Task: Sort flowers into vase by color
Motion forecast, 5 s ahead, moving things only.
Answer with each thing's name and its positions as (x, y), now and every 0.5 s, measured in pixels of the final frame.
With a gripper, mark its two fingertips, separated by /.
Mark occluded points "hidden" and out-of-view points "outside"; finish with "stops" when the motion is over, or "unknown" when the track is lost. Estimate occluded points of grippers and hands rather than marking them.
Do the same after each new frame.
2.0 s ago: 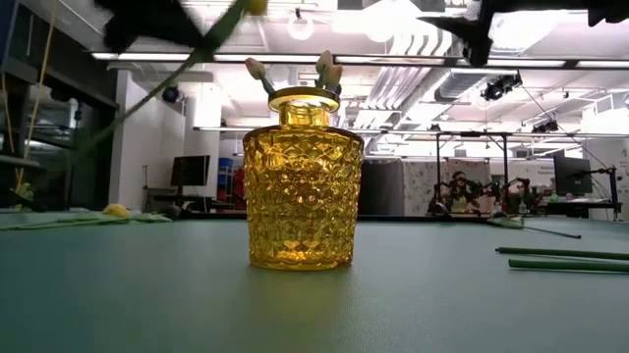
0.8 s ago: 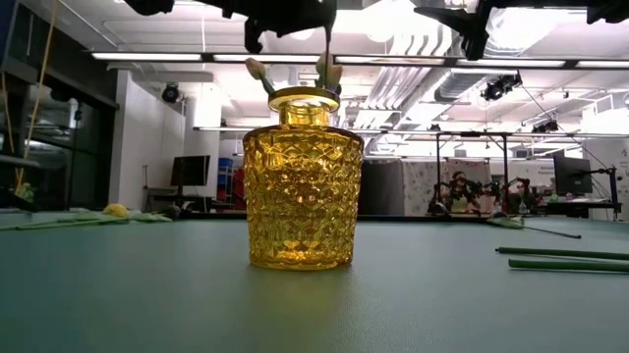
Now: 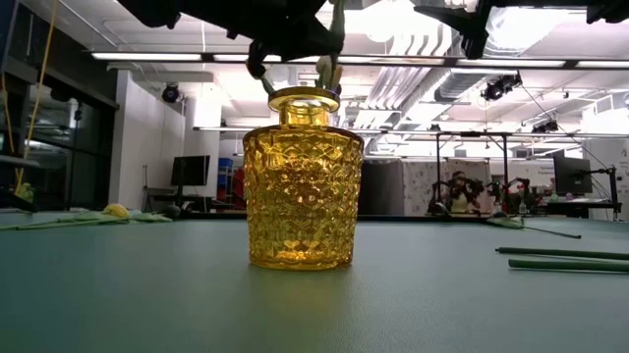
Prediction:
yellow tulip: (330, 75) (330, 100) (306, 135) stops
robot's left gripper: (339, 49)/(339, 49) (314, 66)/(328, 53) (260, 53)/(278, 30) (255, 46)/(271, 21) (251, 53)/(267, 29) stops
robot's right gripper: outside/(415, 6) outside/(415, 5) outside/(415, 5) (426, 23)/(432, 72) outside/(594, 66) outside outside outside outside outside outside

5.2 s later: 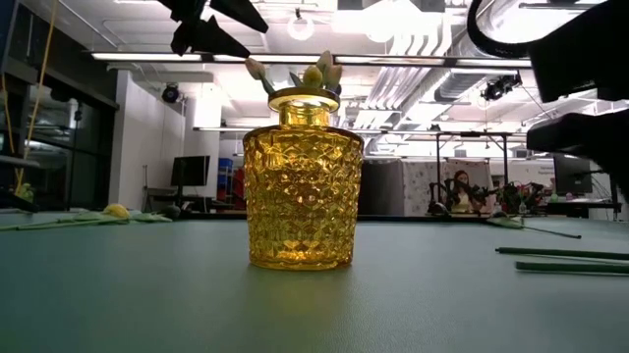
yellow tulip: (596, 268) (607, 174) (569, 89) (487, 40) (418, 16) (364, 2) (356, 4) (355, 6) hidden hidden hidden
flower with long green stem: (580, 254) (599, 171) hidden (578, 245) stops
robot's left gripper: (250, 55)/(266, 32) (250, 54)/(267, 31) (250, 54)/(267, 31) (276, 7)/outside outside outside outside outside outside outside outside
robot's right gripper: outside (598, 172)/(597, 172) (473, 0)/(473, 0) outside outside outside outside outside outside outside (348, 7)/outside

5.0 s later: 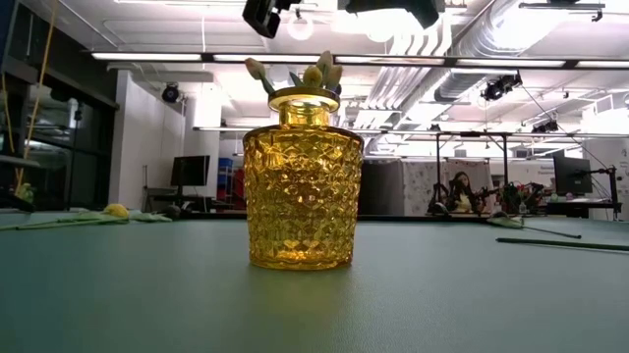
yellow tulip: hidden (352, 4) (357, 5) (385, 11) (394, 18) (375, 26) (356, 34) (335, 52) (321, 67) (312, 76) (305, 82)
robot's left gripper: outside outside outside outside outside outside outside (262, 5)/outside (261, 9)/outside outside outside
robot's right gripper: (348, 7)/outside outside outside (370, 9)/(370, 9) outside outside (345, 40)/(345, 40) (324, 82)/(324, 82) (309, 102)/(309, 102) (306, 115)/(306, 115) (304, 117)/(305, 120)

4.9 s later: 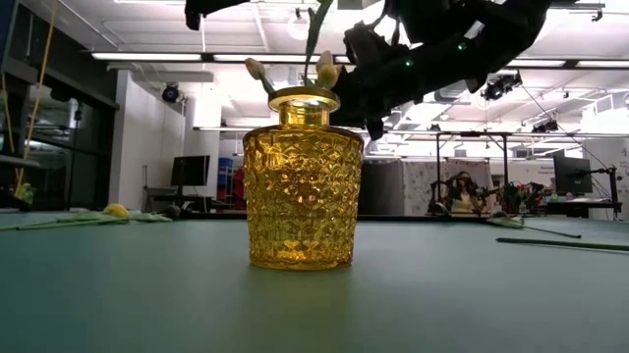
yellow tulip: (308, 76) (297, 107) (299, 133) stops
tulip with leafy green stem: (522, 226) (522, 226) (522, 226) (522, 226) (522, 226) (522, 226) (522, 226) (471, 127) (421, 29) (365, 9) (307, 8)
robot's right gripper: (304, 118)/(304, 118) (313, 115)/(320, 132) (366, 85)/(370, 108) (442, 165)/(463, 170) (497, 205)/(529, 202) (504, 213)/(537, 214) (503, 237)/(533, 237) (488, 206)/(488, 206) (419, 65)/(419, 65) outside outside

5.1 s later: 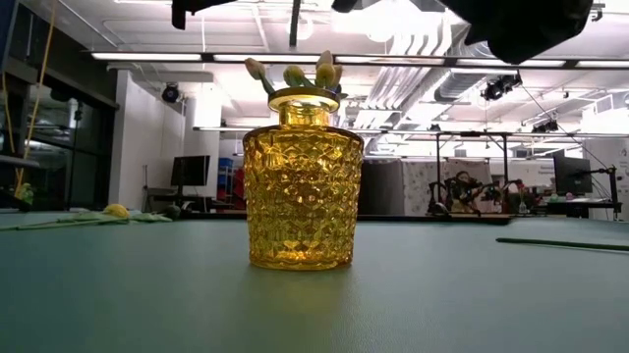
tulip with leafy green stem: (296, 8) (297, 34) (307, 57) (316, 79) (318, 88) (315, 87) stops
robot's right gripper: outside outside outside outside outside/(481, 47) outside outside outside outside outside outside

